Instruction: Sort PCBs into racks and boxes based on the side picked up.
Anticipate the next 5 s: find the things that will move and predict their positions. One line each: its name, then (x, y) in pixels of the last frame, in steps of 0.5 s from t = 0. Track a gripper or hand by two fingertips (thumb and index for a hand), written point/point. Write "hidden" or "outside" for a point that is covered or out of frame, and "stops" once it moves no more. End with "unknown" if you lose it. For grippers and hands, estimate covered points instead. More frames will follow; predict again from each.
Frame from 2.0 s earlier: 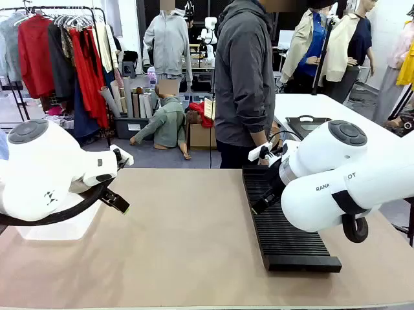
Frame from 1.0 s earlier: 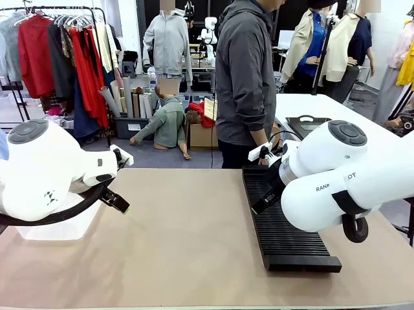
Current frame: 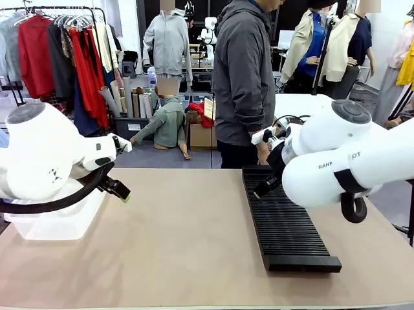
black tray: (320, 130) hidden (320, 130) (317, 125) (299, 121) (265, 128) (227, 139) (201, 150) (195, 155) (197, 156) (200, 157)
green circuit board: hidden hidden hidden hidden (297, 125) (254, 132) (212, 141) (185, 150) (182, 157) (186, 157) (189, 153)
green circuit board: hidden hidden hidden hidden (297, 118) (271, 126) (239, 138) (217, 150) (212, 155) (214, 156) (216, 156)
hand on the left: (271, 161)/(267, 168) (275, 162)/(270, 168) (290, 146)/(289, 154) (313, 127)/(314, 134) (293, 130)/(291, 136) (232, 131)/(230, 137) (181, 135)/(178, 142) (178, 141)/(164, 149) (187, 148)/(170, 154) (189, 149)/(171, 156) (187, 146)/(177, 148)
hand on the right: outside outside outside (288, 107)/(295, 108) (287, 110)/(295, 110) (277, 120)/(284, 121) (256, 134)/(264, 136) (237, 146)/(246, 150) (232, 151)/(242, 156) stops
robot's left gripper: (127, 199)/(106, 188) (122, 175)/(104, 171) (110, 156)/(101, 166) (76, 129)/(75, 150) (48, 125)/(52, 147) (45, 130)/(49, 151) stops
robot's right gripper: (278, 181)/(257, 194) (283, 169)/(260, 173) (286, 161)/(272, 150) (313, 149)/(309, 129) (336, 144)/(338, 121) (344, 145)/(348, 121) stops

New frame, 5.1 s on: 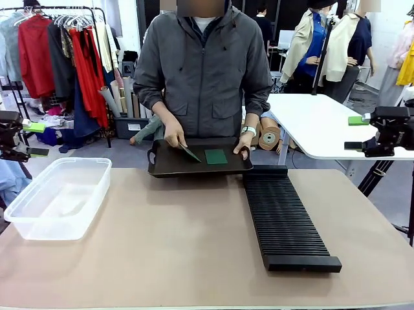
black tray: (201, 157) (201, 156) (197, 155) (194, 155) (193, 156) (192, 157) (194, 159) (197, 161) (198, 161) stops
green circuit board: (190, 152) (186, 145) (184, 148) (182, 153) (178, 155) (174, 158) (172, 162) (172, 164) stops
hand on the left: (186, 146)/(178, 147) (186, 136)/(177, 139) (188, 138)/(177, 141) (185, 143)/(174, 145) (182, 145)/(171, 147) (178, 148)/(167, 149) (177, 151)/(166, 152) (177, 153)/(166, 154) (178, 154)/(167, 155) stops
hand on the right: (235, 152)/(245, 157) (235, 150)/(245, 155) (231, 149)/(241, 153) (228, 148)/(237, 152) (227, 150)/(237, 153) (228, 151)/(237, 155) (231, 154)/(240, 158) (233, 155)/(243, 159) stops
robot's left gripper: (45, 130)/(49, 152) (45, 130)/(49, 152) (45, 130)/(49, 152) (71, 138)/(75, 162) (102, 154)/(104, 177) (127, 154)/(126, 178) (149, 154)/(148, 177) (163, 154)/(162, 176) (172, 154)/(171, 175) (174, 159)/(174, 173) (173, 164)/(174, 166)

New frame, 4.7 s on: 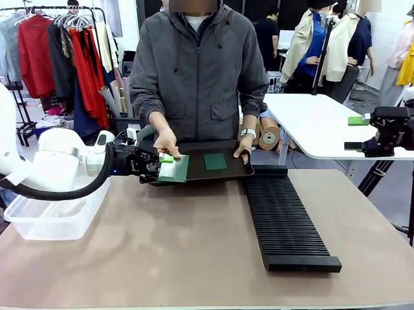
black tray: (200, 162) (200, 161) (201, 160) (201, 159) (199, 158) (194, 156) (190, 155) (187, 153) stops
green circuit board: (173, 168) (172, 167) (172, 166) (171, 165) (171, 165) (171, 165) (166, 163) (157, 161) (148, 159) (110, 149) (94, 156)
green circuit board: (215, 161) (216, 161) (216, 160) (217, 159) (215, 157) (211, 157) (207, 155) (204, 154) stops
hand on the left: (179, 157)/(168, 156) (178, 156)/(167, 155) (177, 155)/(166, 154) (176, 154)/(165, 154) (172, 144)/(167, 149) (153, 142)/(150, 149) (140, 147)/(137, 151) (138, 148)/(135, 152) (136, 149)/(133, 152) (139, 152)/(135, 154) (140, 152)/(135, 153)
hand on the right: (235, 156)/(245, 161) (236, 156)/(246, 160) (236, 155)/(246, 159) (237, 154)/(246, 159) (235, 153)/(245, 157) (231, 152)/(240, 156) (227, 151)/(236, 155) (224, 150)/(233, 154) stops
robot's left gripper: (173, 160)/(174, 170) (173, 165)/(173, 165) (172, 165)/(172, 166) (172, 166)/(172, 166) (172, 166)/(172, 166) (172, 166)/(172, 167) (172, 166)/(172, 167) (170, 164)/(170, 165) (147, 159)/(147, 160) (111, 150)/(111, 151) (78, 153)/(78, 153)

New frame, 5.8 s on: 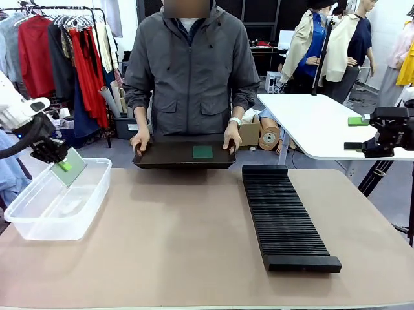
green circuit board: (68, 167) (71, 179) (74, 192) (77, 199) (77, 204) stops
green circuit board: (202, 152) (204, 154) (205, 156) (205, 156) (205, 155) (205, 155) (205, 154) (204, 152) (204, 148) (202, 144) (197, 141)
hand on the right: (224, 148)/(232, 152) (215, 148)/(226, 153) (205, 148)/(221, 154) (202, 149)/(219, 152) (205, 148)/(218, 151) (206, 145)/(214, 149) (204, 144)/(212, 147) (204, 141)/(212, 145) (204, 138)/(212, 142) (202, 133)/(210, 138) (197, 130)/(206, 135)
robot's left gripper: (69, 168)/(68, 168) (70, 186)/(70, 186) (75, 197)/(75, 197) (81, 200)/(79, 201) (84, 189)/(71, 193) (83, 176)/(63, 182) (82, 176)/(63, 182) (83, 176)/(64, 183) (86, 163)/(69, 175) (85, 129)/(80, 153) (82, 113)/(85, 141)

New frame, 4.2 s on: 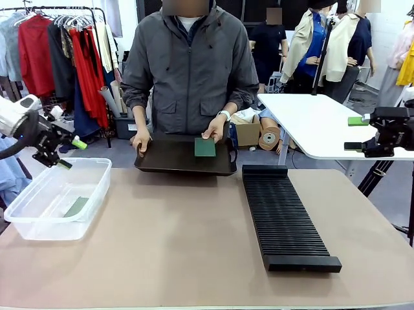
green circuit board: (205, 147) (201, 141) (194, 140) (191, 141) (188, 143) (186, 142) (185, 142) (184, 146) (183, 149) (183, 152) (183, 154)
hand on the right: (204, 137)/(212, 141) (201, 131)/(208, 136) (195, 129)/(204, 134) (192, 130)/(200, 134) (188, 130)/(197, 134) (187, 129)/(195, 134) (186, 129)/(195, 134) (186, 132)/(195, 136) (185, 135)/(194, 140) (185, 138)/(194, 142) (185, 139)/(195, 143)
robot's left gripper: (85, 150)/(72, 167) (85, 119)/(84, 145) (80, 109)/(85, 137) (81, 110)/(86, 138) (81, 110)/(86, 138) (86, 111)/(90, 139) (104, 120)/(110, 146) (132, 131)/(135, 155) (151, 141)/(153, 163) (166, 146)/(169, 167) (176, 146)/(177, 164)

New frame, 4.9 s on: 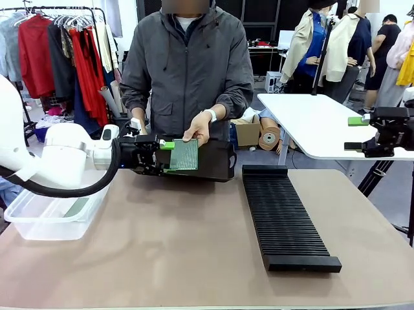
black tray: (184, 158) (183, 158) (183, 158) (182, 158) (182, 158) (182, 158) (182, 158) (181, 157) (179, 156) stops
hand on the right: (185, 139)/(195, 143) (184, 139)/(194, 143) (184, 139)/(193, 142) (184, 140)/(193, 142) (184, 139)/(193, 142) (183, 139)/(193, 141) (186, 134)/(193, 139) (204, 139)/(206, 145) (232, 149)/(227, 157) stops
robot's left gripper: (174, 147)/(176, 166) (180, 144)/(182, 162) (185, 147)/(187, 160) (187, 151)/(188, 155) stops

